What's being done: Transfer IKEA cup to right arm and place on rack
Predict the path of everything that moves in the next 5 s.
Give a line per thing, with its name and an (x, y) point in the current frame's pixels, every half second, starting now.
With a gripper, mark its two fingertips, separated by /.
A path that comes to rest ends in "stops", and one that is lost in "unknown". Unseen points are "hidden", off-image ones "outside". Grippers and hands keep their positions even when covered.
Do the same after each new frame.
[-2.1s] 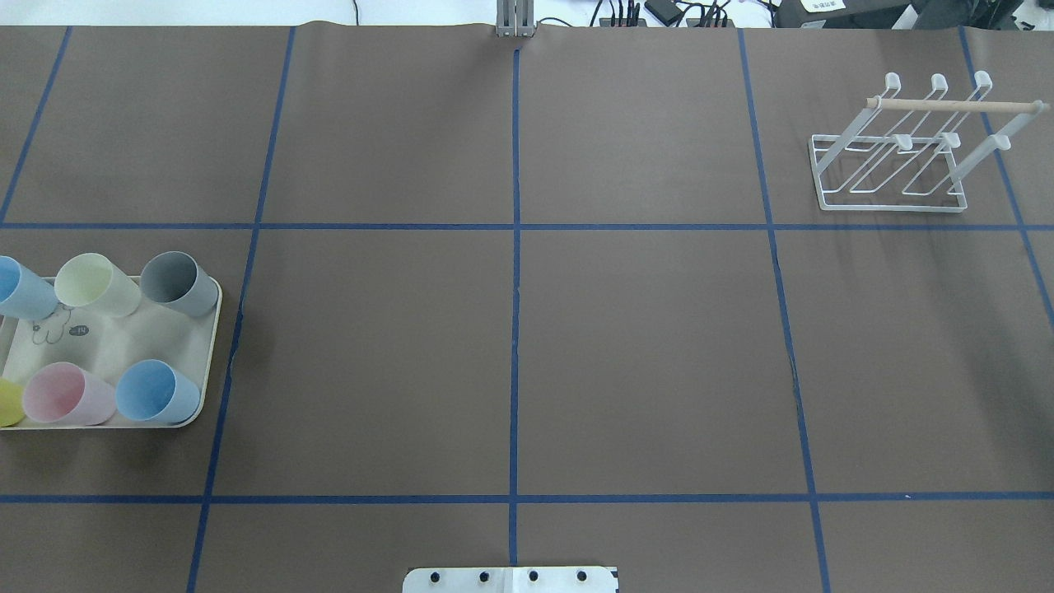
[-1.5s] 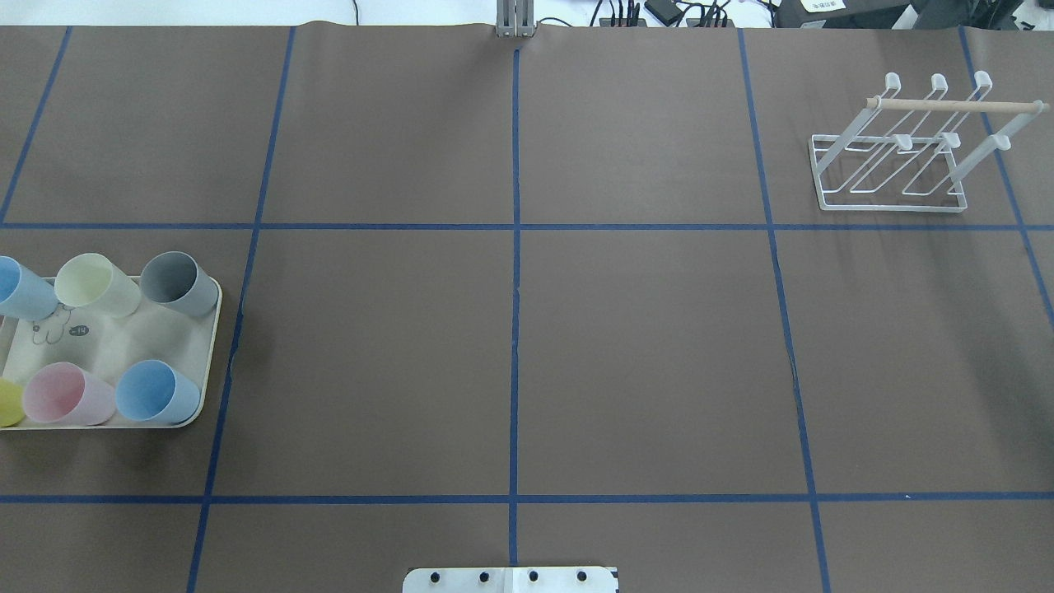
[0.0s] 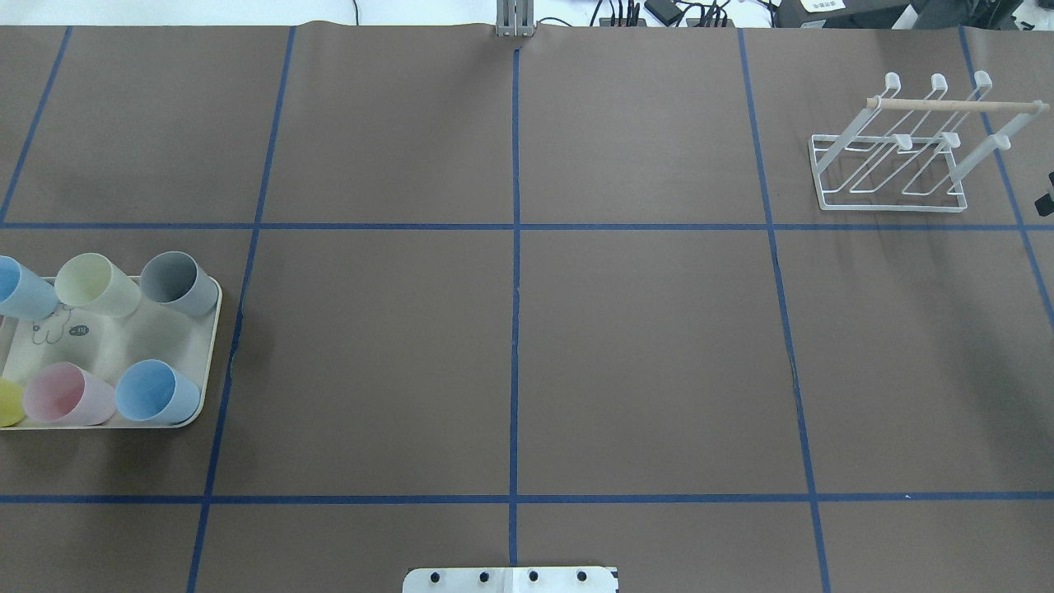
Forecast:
light blue cup: (21, 290) (21, 290) (21, 290) (21, 291) (3, 262) hidden (68, 154) (281, 181) (344, 181) (381, 150) (396, 108)
robot's left gripper: outside outside outside/(6, 294) outside/(2, 290) outside outside (40, 158)/(41, 158) (257, 186)/(258, 186) (328, 192)/(329, 191) (359, 165)/(361, 164) (378, 130)/(379, 129)
robot's right gripper: (1037, 211)/outside (1026, 215)/outside (1022, 217)/outside (1013, 215)/outside (1003, 211)/outside (939, 207)/(994, 206) (787, 202)/(839, 209) (570, 227)/(627, 232) (472, 210)/(530, 242) (463, 154)/(484, 223) (457, 139)/(465, 215)

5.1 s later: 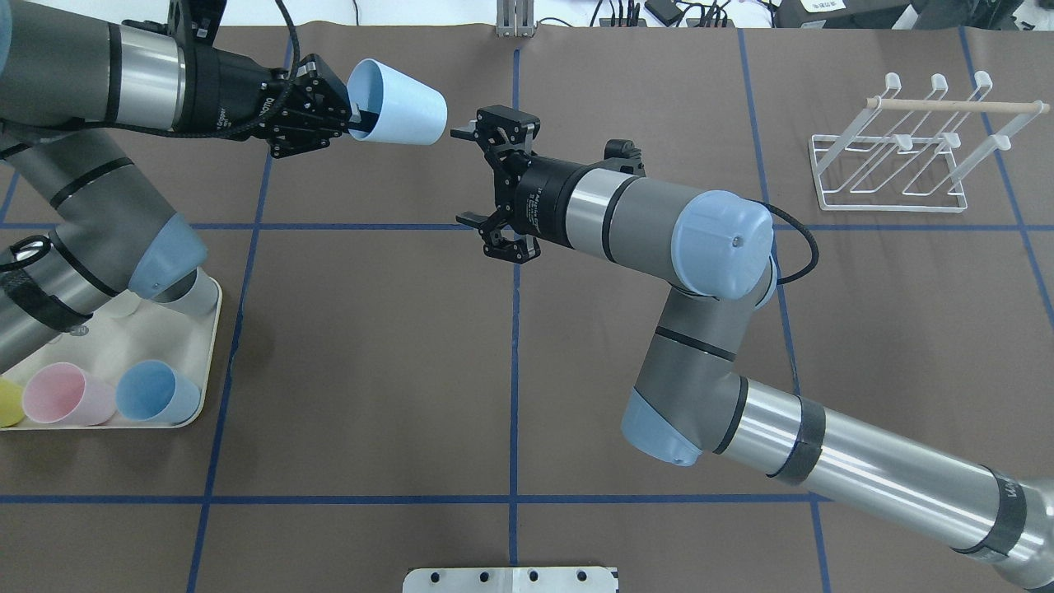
light blue cup: (397, 104) (391, 112) (413, 133) (436, 153) (448, 156) (456, 156) (476, 153) (496, 151) (579, 190) (660, 211) (749, 195)
robot's left gripper: (377, 129)/(378, 128) (374, 137)/(375, 135) (399, 161)/(400, 159) (419, 178)/(420, 177) (431, 181)/(432, 180) (433, 180)/(434, 179) (430, 186)/(437, 174) (408, 200)/(427, 163) (398, 202)/(417, 166) stops
robot's right gripper: (458, 136)/(464, 213) (473, 118)/(466, 199) (476, 116)/(467, 197) (478, 114)/(468, 195) (478, 117)/(468, 198) (470, 127)/(463, 186) (466, 132)/(459, 188) (488, 126)/(481, 180) (587, 146)/(591, 190) (663, 175)/(679, 202) (745, 157)/(775, 170)

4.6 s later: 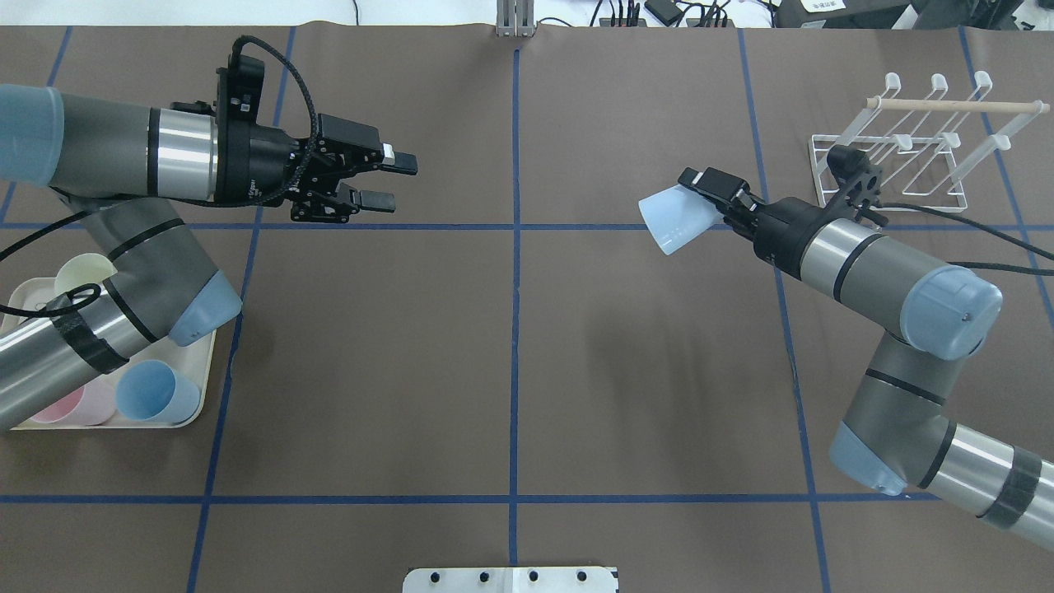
light blue cup: (680, 216) (773, 188) (867, 160) (921, 146) (933, 148) (940, 145) (932, 144) (917, 150) (901, 158) (889, 163) (889, 163)
robot's left gripper: (395, 202)/(415, 168) (395, 202)/(414, 168) (392, 203)/(412, 169) (391, 204)/(411, 170) (391, 204)/(411, 170) (392, 203)/(411, 170) (392, 203)/(411, 169) (392, 203)/(411, 170) (392, 203)/(411, 169) (392, 202)/(411, 168) (348, 174)/(366, 143)
robot's right gripper: (681, 175)/(700, 198) (771, 146)/(805, 156) (888, 111)/(932, 118) (928, 103)/(975, 109) (928, 112)/(976, 116) (933, 109)/(981, 113) (926, 108)/(974, 111) (918, 110)/(965, 113) (911, 114)/(957, 118) (894, 115)/(958, 121) (860, 125)/(924, 129)

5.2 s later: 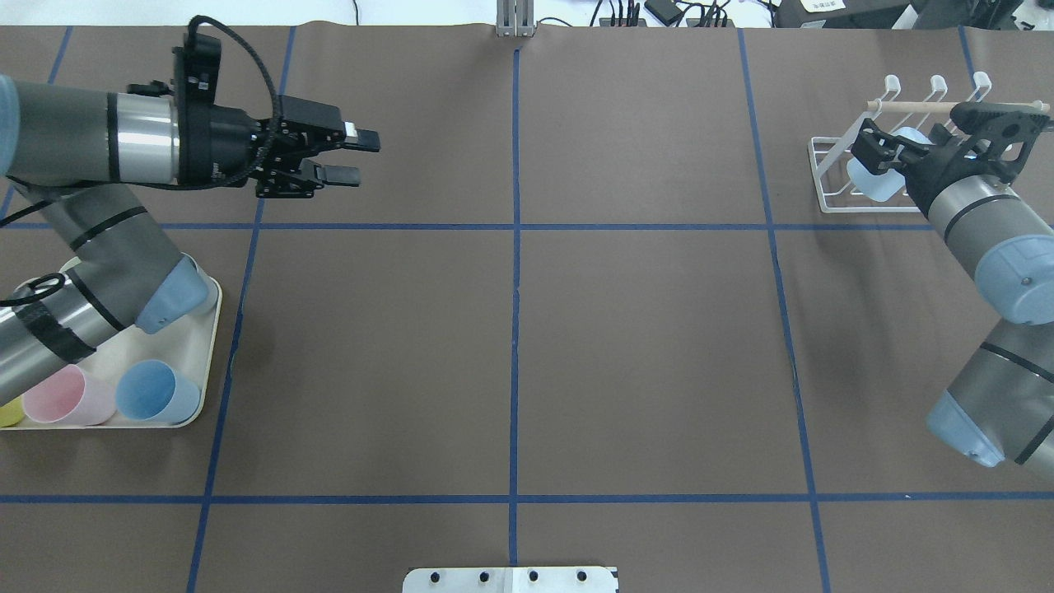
yellow cup: (3, 400) (3, 400) (3, 400) (3, 400) (3, 400) (3, 400) (3, 400) (3, 400) (3, 400) (3, 370) (10, 266)
robot's left gripper: (298, 169)/(315, 143) (179, 170)/(198, 163) (64, 183)/(92, 189) outside/(14, 267) outside outside outside outside outside outside outside
robot's right gripper: (842, 132)/(905, 137) (796, 148)/(856, 155) (728, 172)/(786, 181) (680, 178)/(741, 186) (655, 182)/(717, 194) (649, 188)/(708, 205) (645, 193)/(704, 209) (644, 195)/(703, 211) (642, 195)/(700, 211) (630, 191)/(689, 207) (594, 206)/(649, 223)

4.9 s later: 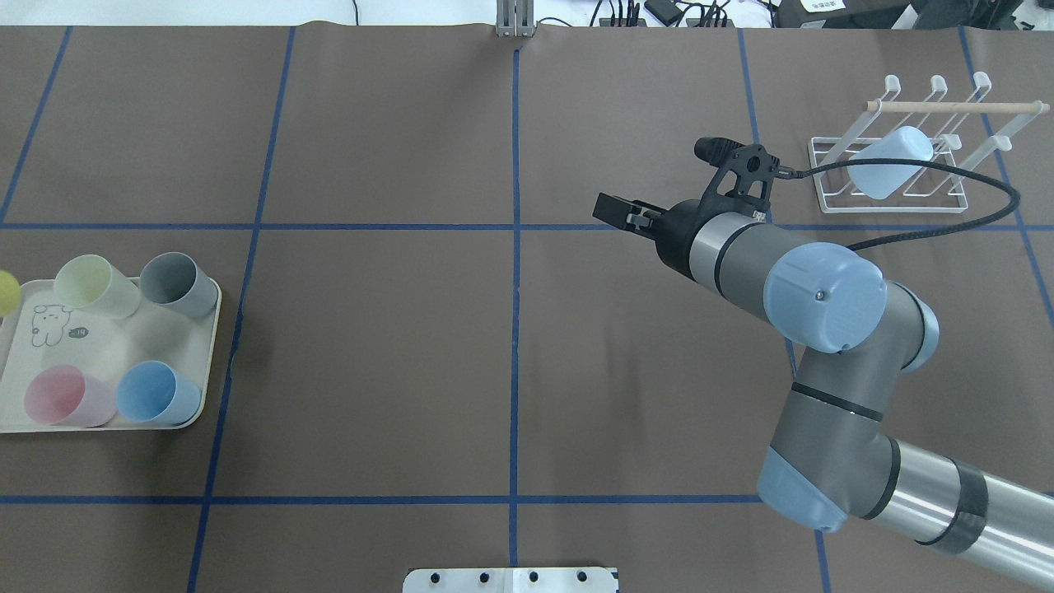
yellow cup: (2, 292) (61, 158) (178, 118) (300, 106) (360, 102) (420, 97) (444, 96) (448, 102) (452, 101) (462, 94) (476, 85)
robot's left gripper: outside (12, 157)/(14, 157) (136, 128)/(137, 127) (274, 127)/(275, 126) (347, 129)/(347, 127) (399, 139)/(399, 137) (419, 129)/(419, 128) (419, 137)/(419, 136) (422, 135)/(422, 133) (431, 129)/(431, 128) (446, 121)/(446, 119)
robot's right gripper: (602, 202)/(659, 217) (533, 213)/(582, 241) (464, 181)/(504, 234) (457, 132)/(490, 201) (507, 53)/(530, 136) (529, 11)/(549, 102) outside/(533, 94) outside/(530, 97) outside/(528, 99) (508, 10)/(519, 112) (501, 20)/(513, 122)

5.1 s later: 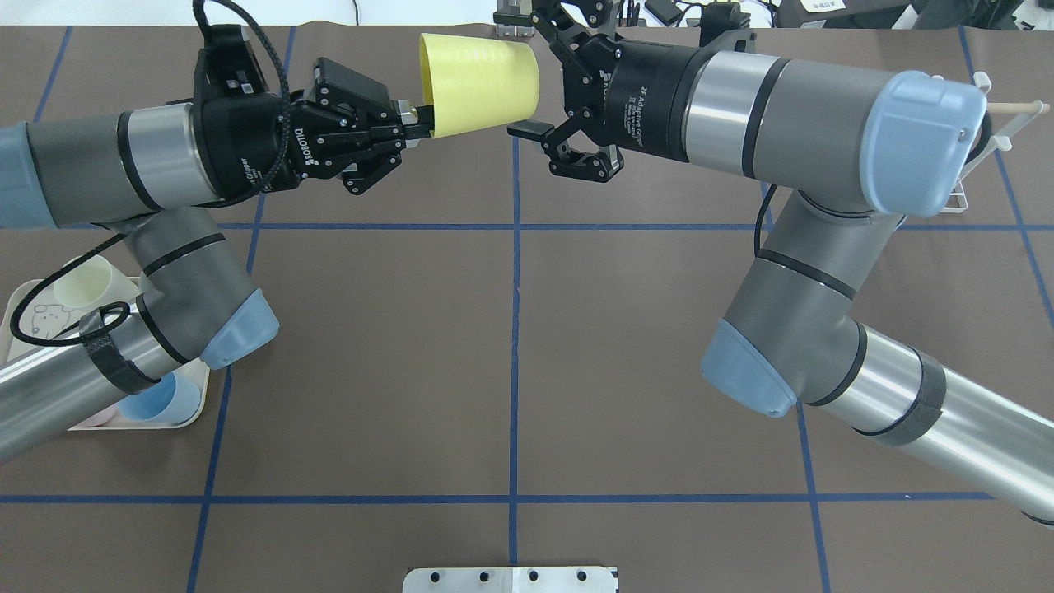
yellow cup: (478, 84) (478, 84) (477, 81) (475, 85) (473, 89) (471, 92) (492, 88) (584, 68) (722, 82) (860, 97) (935, 105)
robot's left gripper: (447, 121)/(447, 119) (446, 119)/(446, 118) (447, 118)/(446, 116) (447, 118)/(447, 116) (448, 119)/(447, 113) (442, 141)/(437, 88) (434, 142)/(428, 85) (421, 125)/(414, 67) (419, 123)/(414, 66) (420, 127)/(416, 71) (422, 133)/(418, 77)
robot's right gripper: (500, 21)/(513, 122) (499, 21)/(511, 123) (496, 32)/(509, 132) (492, 35)/(505, 132) (487, 44)/(498, 123) (486, 45)/(496, 119) (501, 43)/(511, 114) (591, 22)/(604, 83) (746, 20)/(777, 53) (879, 47)/(925, 59) (961, 97)/(1013, 101)

